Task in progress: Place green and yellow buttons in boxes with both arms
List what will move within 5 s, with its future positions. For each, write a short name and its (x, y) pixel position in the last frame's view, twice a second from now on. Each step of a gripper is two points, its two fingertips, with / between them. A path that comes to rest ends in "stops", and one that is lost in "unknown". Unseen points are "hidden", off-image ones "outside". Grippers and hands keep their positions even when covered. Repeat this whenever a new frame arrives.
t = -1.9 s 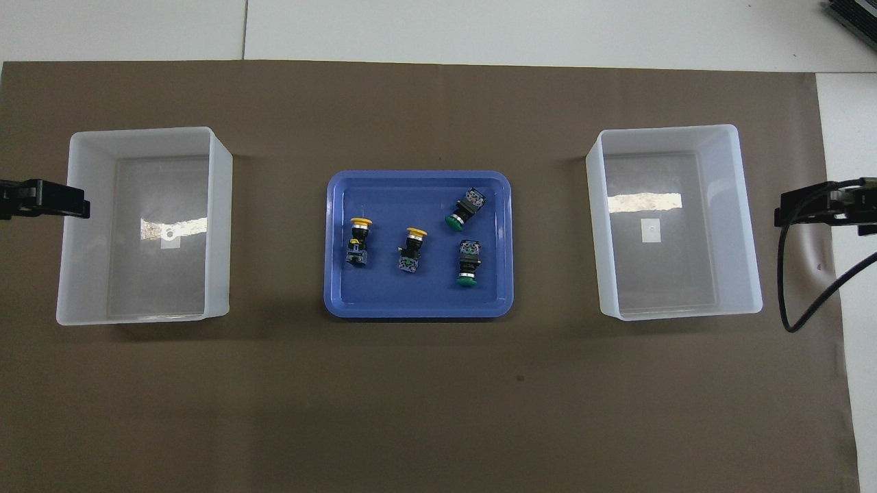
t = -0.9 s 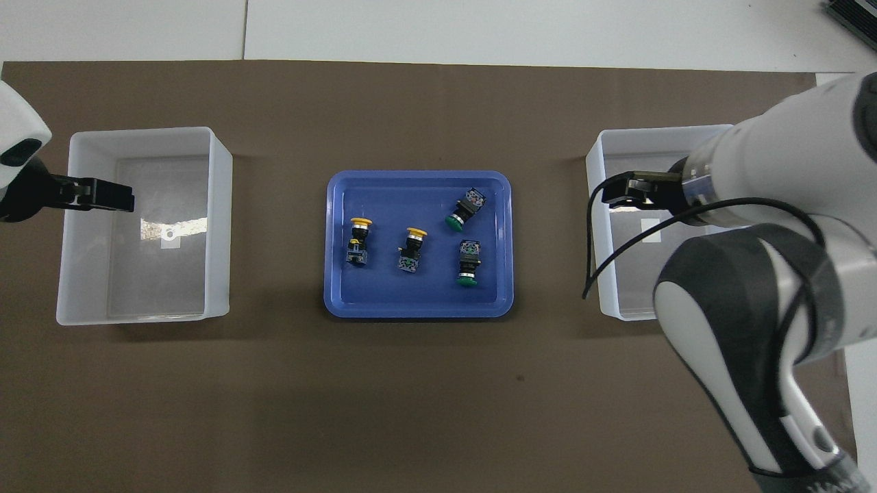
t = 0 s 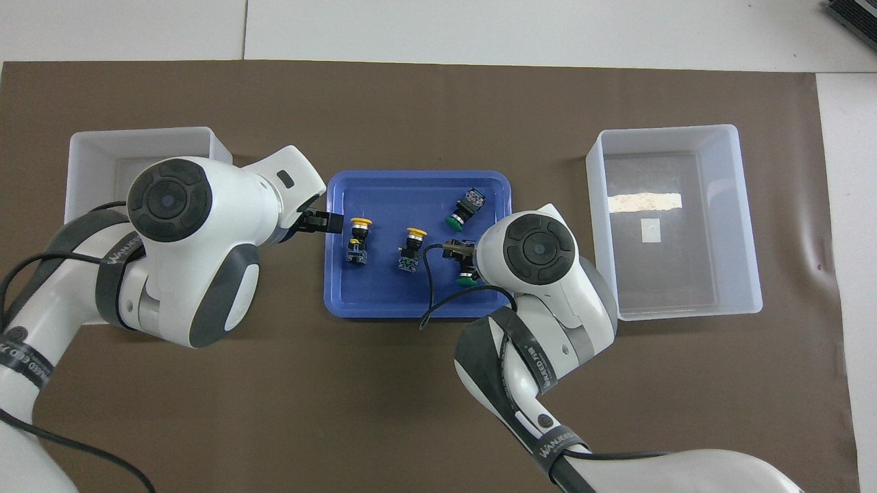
yellow push button: (358, 241) (358, 241) hidden hidden (182, 168) (156, 171) (156, 176) (177, 178) hidden (177, 178) (177, 178)
green push button: (469, 263) hidden hidden hidden (689, 193) (677, 197) (665, 201) hidden (663, 203) stops
robot's left gripper: (328, 220)/(273, 213) (372, 235)/(323, 228) (385, 248)/(345, 242) (351, 233)/(333, 232) (241, 190)/(222, 191) (149, 180)/(129, 180) (174, 187)/(156, 186) (197, 176)/(150, 174) (214, 175)/(158, 169) (328, 211)/(276, 197) (390, 249)/(344, 233)
robot's right gripper: (512, 266)/(463, 254) (493, 274)/(447, 265) (475, 272)/(459, 269) (517, 234)/(498, 229) (684, 202)/(664, 201) (683, 203)/(666, 202) (695, 201)/(653, 201) (661, 178)/(607, 175) (524, 216)/(476, 198) (490, 226)/(446, 207) (483, 217)/(454, 204)

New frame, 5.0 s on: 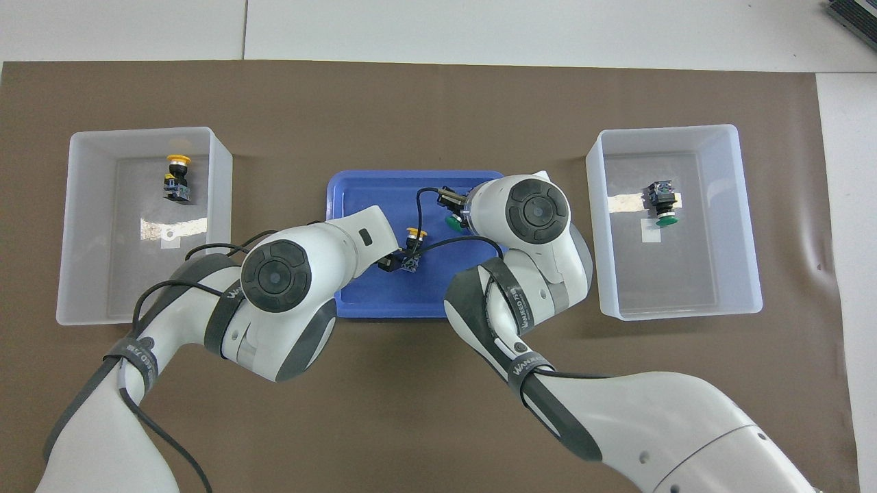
yellow push button: (411, 249) (411, 249) (398, 245) (293, 215) (191, 186) (125, 176) (135, 179) (145, 178) stops
green push button: (466, 208) (466, 208) (481, 200) (580, 212) (666, 225) (649, 245) stops
robot's left gripper: (389, 247)/(342, 231) (426, 261)/(383, 242) (404, 255)/(385, 248) (315, 230)/(294, 223) (196, 193)/(172, 192) (127, 186)/(103, 187) (148, 185)/(126, 186) (160, 174)/(108, 175) (162, 205)/(101, 204) (138, 210)/(68, 209) (98, 206)/(21, 205)
robot's right gripper: (483, 217)/(453, 204) (481, 216)/(456, 204) (490, 205)/(469, 195) (647, 180)/(620, 177) (678, 227)/(655, 229) (664, 244)/(635, 245) (690, 203)/(639, 204) (761, 184)/(698, 176) outside/(806, 201) outside/(819, 208) outside/(813, 212)

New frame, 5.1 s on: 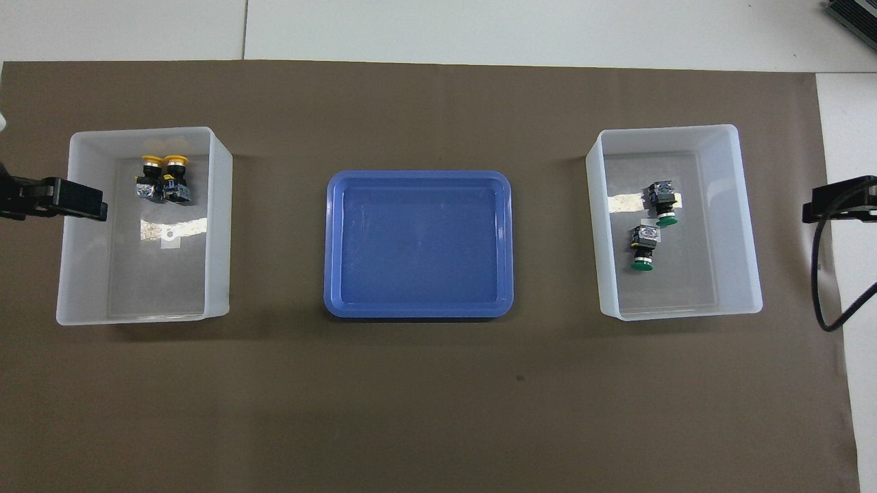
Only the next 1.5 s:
robot's left gripper: (97, 211)/(20, 211) (105, 230)/(30, 230) stops

